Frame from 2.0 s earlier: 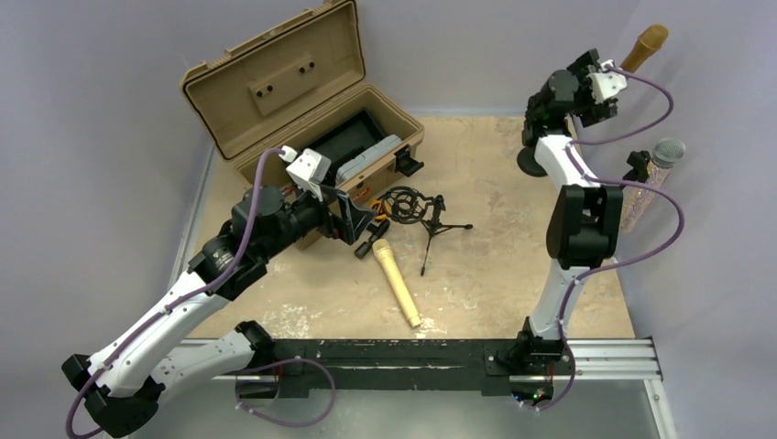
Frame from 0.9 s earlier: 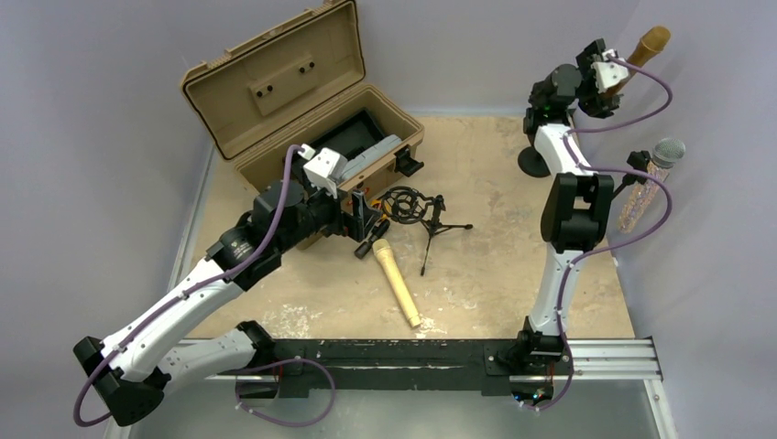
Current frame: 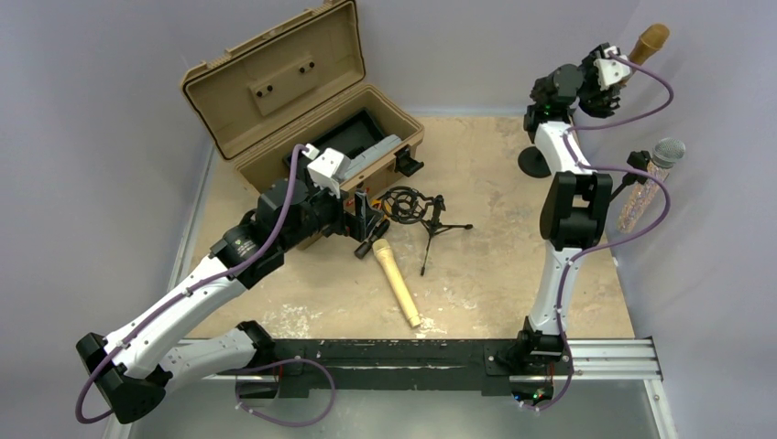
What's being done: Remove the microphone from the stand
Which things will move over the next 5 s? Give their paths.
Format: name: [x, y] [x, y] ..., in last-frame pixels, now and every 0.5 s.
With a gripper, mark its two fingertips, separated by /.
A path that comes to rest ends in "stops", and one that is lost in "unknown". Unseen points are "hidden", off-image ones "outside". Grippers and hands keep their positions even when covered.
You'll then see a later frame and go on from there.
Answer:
robot's right gripper: [620, 60]/[626, 83] [622, 64]/[628, 86] [626, 68]/[630, 81] [619, 69]/[623, 80] [618, 71]/[621, 81] [605, 61]/[615, 86] [566, 53]/[589, 84] [512, 74]/[542, 93] [533, 87]/[561, 105] [532, 91]/[561, 107] [528, 102]/[558, 113]

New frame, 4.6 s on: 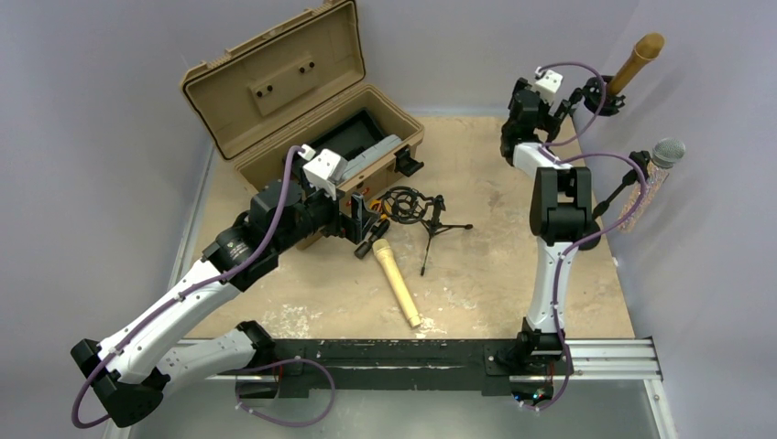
gold microphone: [631, 67] [630, 67] [627, 66] [625, 65] [625, 65] [621, 63] [611, 60] [596, 63] [582, 66] [573, 66] [573, 67]
black round-base stand with shock mount: [567, 126] [567, 126] [567, 126] [567, 126] [567, 126] [565, 126] [561, 125] [552, 127] [540, 129] [532, 130] [532, 130]
robot's right gripper: [531, 97]/[560, 111] [526, 105]/[556, 115] [504, 117]/[534, 124] [525, 114]/[555, 128] [546, 112]/[574, 128] [557, 111]/[569, 117] [559, 113]/[562, 115] [549, 116]/[551, 118] [526, 121]/[529, 122] [502, 126]/[524, 133] [510, 100]/[542, 112]

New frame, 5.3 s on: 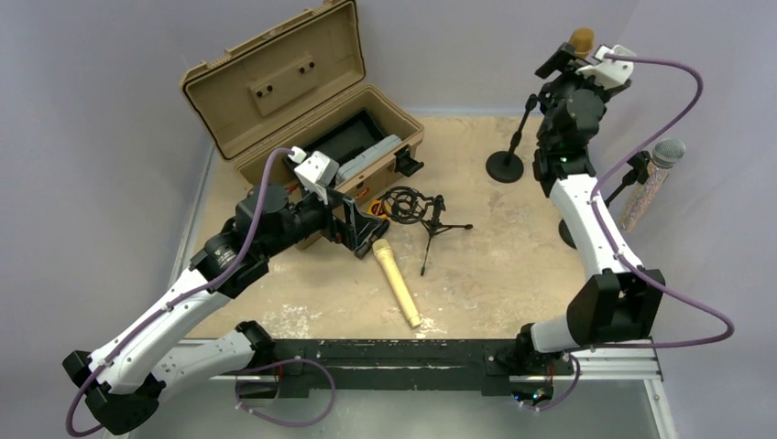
gold microphone: [573, 67] hidden hidden hidden [380, 97] [358, 225] [344, 297] [356, 299] stops
robot's left gripper: [350, 197]/[380, 219] [350, 197]/[380, 219] [350, 197]/[381, 218] [350, 196]/[381, 217] [301, 179]/[341, 192] [229, 167]/[277, 165] [233, 171]/[281, 169] [217, 174]/[267, 171] [219, 175]/[268, 173] [219, 177]/[267, 175] [240, 178]/[286, 181]
robot's right gripper: [562, 46]/[598, 66] [563, 39]/[601, 52] [574, 40]/[594, 46] outside [410, 26]/[431, 20] [318, 234]/[326, 220] [315, 291]/[323, 276] [323, 290]/[332, 278] [317, 281]/[336, 261] [390, 83]/[432, 78] [506, 65]/[531, 75]

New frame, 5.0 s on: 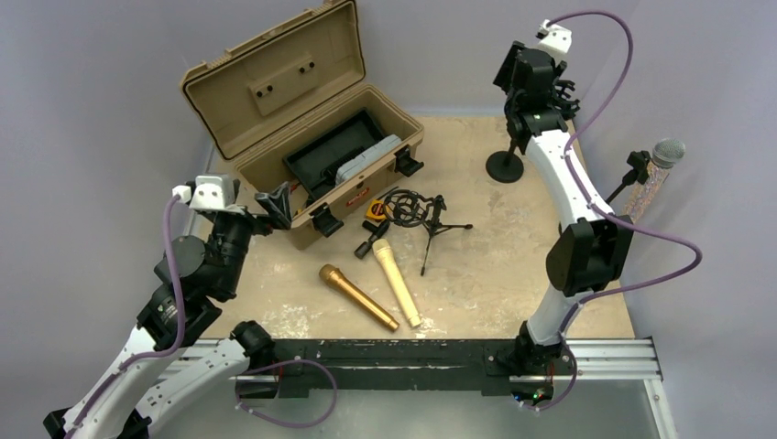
black round-base stand with shock mount: [532, 130] [532, 130] [532, 130] [530, 134] [529, 138] [527, 142] stops
robot's left gripper: [241, 178]/[287, 181] [245, 179]/[291, 183] [248, 179]/[293, 184] [250, 179]/[294, 184] [253, 179]/[297, 185] [254, 180]/[299, 185] [257, 180]/[301, 187] [262, 182]/[304, 190] [272, 183]/[313, 192] [277, 183]/[318, 193] [284, 185]/[325, 197]
robot's right gripper: [510, 67]/[534, 77] [526, 72]/[546, 81] [524, 82]/[539, 88] [523, 88]/[536, 93] [517, 103]/[529, 108] [512, 116]/[524, 120] [497, 107]/[532, 120] [535, 145]/[562, 173] [544, 196]/[556, 227] [589, 176]/[597, 214] [622, 174]/[626, 212]

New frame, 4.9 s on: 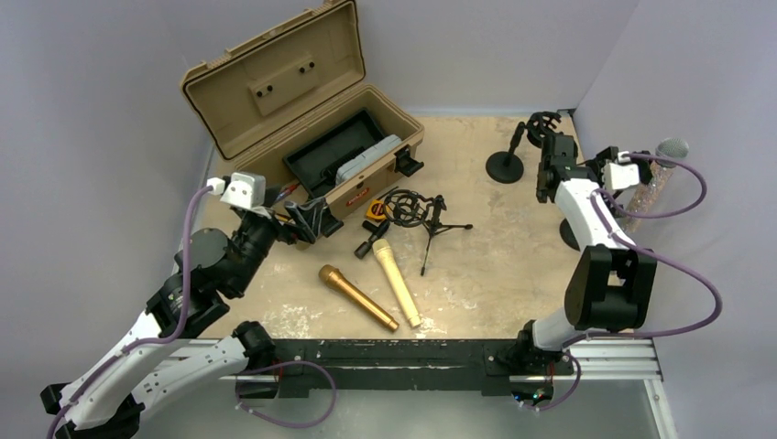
glittery microphone with silver head: [653, 183] [653, 185] [653, 186] [626, 182] [577, 172] [539, 151] [527, 147] [527, 147] hidden hidden [527, 147]
black round-base stand with clip: [605, 203] [605, 203] [605, 203] [581, 194] [531, 185] [500, 177] [490, 176] stops
robot's left gripper: [283, 185]/[324, 196] [285, 185]/[326, 196] [289, 184]/[330, 196] [289, 185]/[330, 196] [285, 185]/[326, 196] [285, 184]/[326, 196] [289, 184]/[330, 196] [290, 184]/[332, 196] [315, 188]/[354, 205] [389, 196]/[415, 224] [443, 137]/[465, 163]
robot's right gripper: [621, 175]/[625, 214] [615, 178]/[619, 214] [623, 186]/[624, 216] [622, 198]/[622, 202] [546, 175]/[547, 178] [506, 175]/[513, 184] [479, 165]/[507, 191] [430, 117]/[460, 134] [430, 32]/[480, 43] [534, 58]/[584, 77] [501, 91]/[545, 102]

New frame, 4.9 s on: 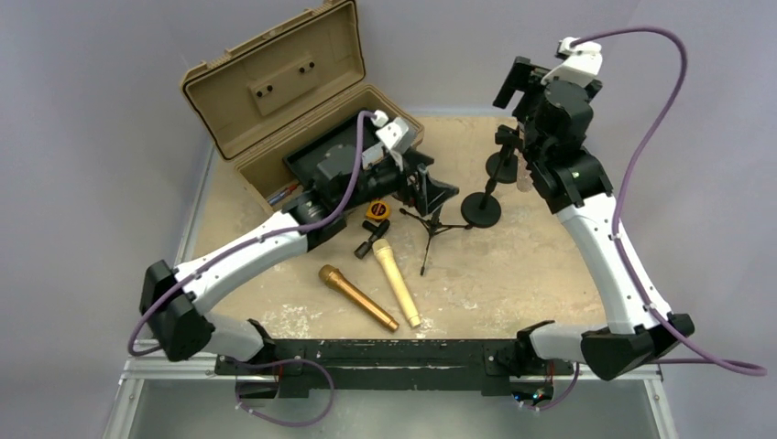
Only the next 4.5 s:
glittery microphone with silver head: [527, 147] [527, 147] [527, 147] hidden hidden [558, 119] [572, 141] [527, 189] [484, 236] [450, 273]
robot's left gripper: [433, 160]/[457, 187] [467, 130]/[483, 154] [497, 117]/[504, 143] [510, 131]/[513, 149] [509, 137]/[511, 145] [508, 138]/[510, 148] [501, 126]/[512, 152] [476, 104]/[496, 128] [447, 106]/[472, 129] [453, 115]/[476, 134]
robot's right gripper: [512, 77]/[558, 90] [504, 97]/[546, 108] [512, 113]/[538, 120] [517, 115]/[539, 120] [519, 116]/[541, 122] [577, 56]/[602, 67] [585, 102]/[606, 117] [523, 155]/[540, 166] [469, 229]/[479, 240] [466, 236]/[472, 250]

